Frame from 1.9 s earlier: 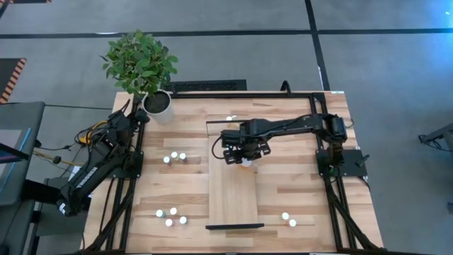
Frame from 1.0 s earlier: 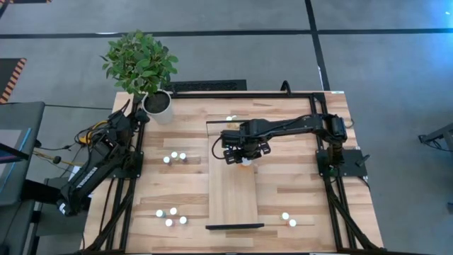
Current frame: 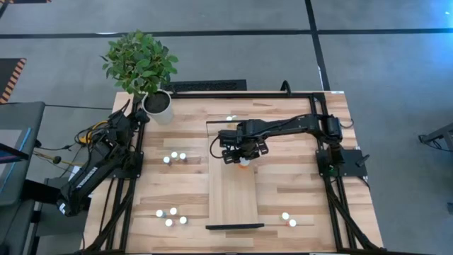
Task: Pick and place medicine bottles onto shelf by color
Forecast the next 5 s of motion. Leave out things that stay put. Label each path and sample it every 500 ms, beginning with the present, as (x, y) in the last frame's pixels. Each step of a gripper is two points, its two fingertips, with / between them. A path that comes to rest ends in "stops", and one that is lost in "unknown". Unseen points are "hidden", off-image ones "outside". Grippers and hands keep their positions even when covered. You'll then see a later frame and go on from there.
robot's right gripper: (236, 163)/(246, 160) (235, 163)/(247, 160) (236, 167)/(254, 162) (251, 169)/(268, 164) (275, 185)/(292, 184) (276, 217)/(294, 222) (280, 219)/(298, 219) (279, 218)/(294, 212) (278, 221)/(292, 213) (279, 220)/(290, 214) (281, 219)/(286, 216)

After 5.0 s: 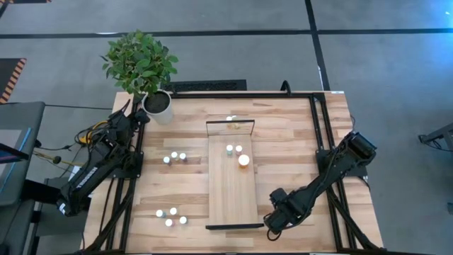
robot's right gripper: (281, 219)/(286, 216) (280, 208)/(285, 205) (272, 188)/(277, 187) (255, 177)/(261, 175) (237, 170)/(242, 168) (230, 164)/(236, 163) (228, 160)/(234, 159) (228, 158)/(234, 156) (228, 159)/(233, 156) (230, 161)/(235, 158) (230, 165)/(235, 162)

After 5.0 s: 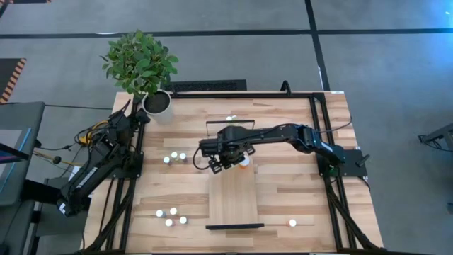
robot's right gripper: (230, 165)/(235, 162) (230, 163)/(235, 161) (229, 163)/(237, 159) (228, 160)/(240, 156) (241, 164)/(255, 163) (283, 198)/(297, 197) (289, 218)/(303, 217) (286, 224)/(299, 223) (287, 226)/(298, 224) (287, 222)/(293, 221) (280, 206)/(285, 205)

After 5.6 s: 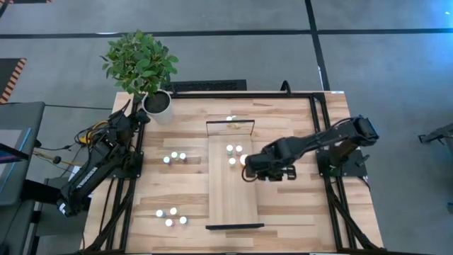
robot's right gripper: (262, 180)/(268, 181) (250, 173)/(255, 174) (239, 177)/(245, 176) (235, 177)/(241, 176) (235, 176)/(241, 175) (234, 172)/(241, 171) (232, 171)/(244, 169) (230, 147)/(243, 147) (242, 120)/(254, 123) (260, 104)/(272, 104) (259, 101)/(267, 96)

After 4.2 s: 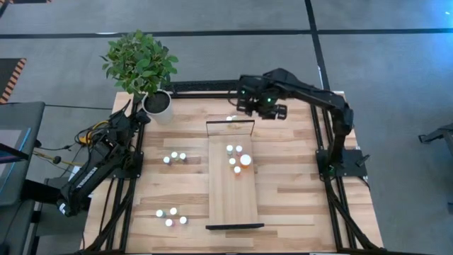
robot's right gripper: (251, 116)/(263, 118) (260, 97)/(271, 95) (253, 99)/(261, 94) (234, 94)/(245, 95) (225, 107)/(233, 108) (223, 113)/(232, 114) (223, 114)/(231, 114) stops

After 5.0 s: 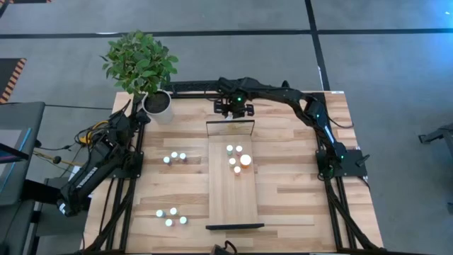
small yellow bottle with white cap: (229, 123) (229, 123) (229, 123) (229, 123) (229, 123) (229, 123) (241, 113) (253, 103) hidden hidden hidden
robot's right gripper: (223, 117)/(231, 118) (223, 117)/(231, 117) (222, 118)/(230, 118) (222, 117)/(230, 118) (222, 119)/(230, 120) (223, 120)/(227, 121) (226, 103)/(231, 103) (245, 97)/(250, 98) (256, 125)/(262, 124) (275, 168)/(280, 165) (255, 182)/(260, 180)

